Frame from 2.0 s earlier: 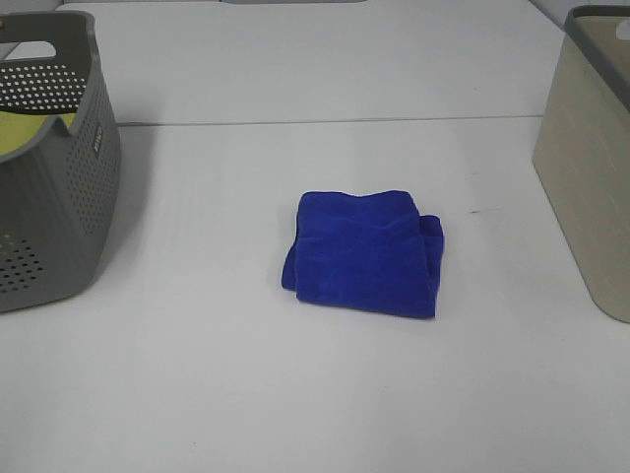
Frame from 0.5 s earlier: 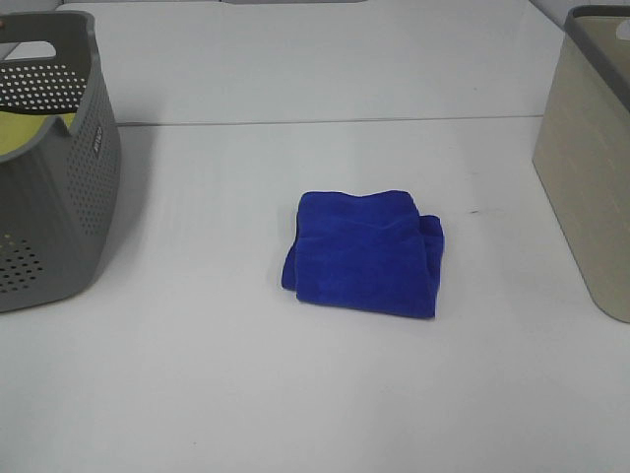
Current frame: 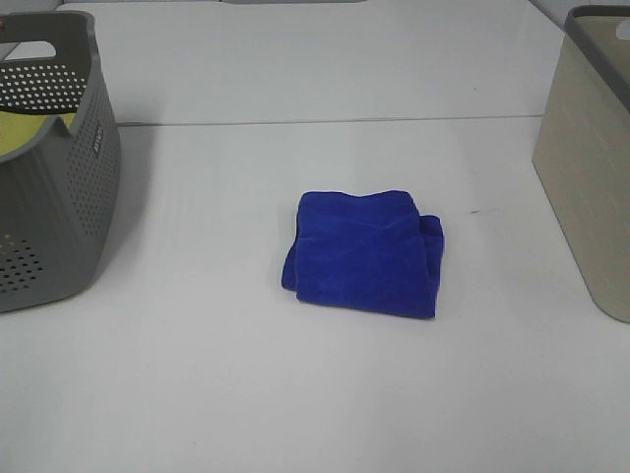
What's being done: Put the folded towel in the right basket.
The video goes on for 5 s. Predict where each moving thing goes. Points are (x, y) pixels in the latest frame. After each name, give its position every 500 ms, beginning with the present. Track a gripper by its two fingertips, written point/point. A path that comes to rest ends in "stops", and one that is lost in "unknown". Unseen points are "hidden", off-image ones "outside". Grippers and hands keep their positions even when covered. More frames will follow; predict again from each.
black robot gripper: outside outside outside outside outside outside outside outside outside (413, 77)/(491, 92) (395, 143)/(467, 159)

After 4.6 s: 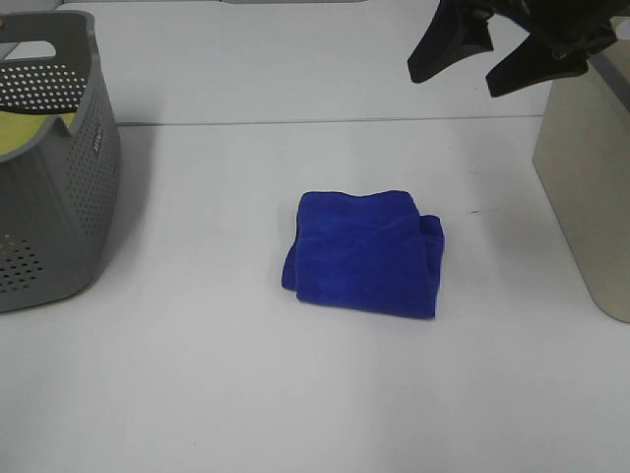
folded blue towel: (364, 253) (364, 253) (364, 253) (362, 253) (313, 254) (284, 254) (306, 234) (343, 197) (454, 118) (593, 25) hidden
black robot gripper: (413, 77)/(491, 92) (391, 160)/(461, 175) (376, 223)/(441, 238) (370, 250)/(434, 264) (335, 264)/(382, 266) (324, 272)/(344, 269) (348, 240)/(355, 237) (377, 180)/(383, 176) outside outside outside

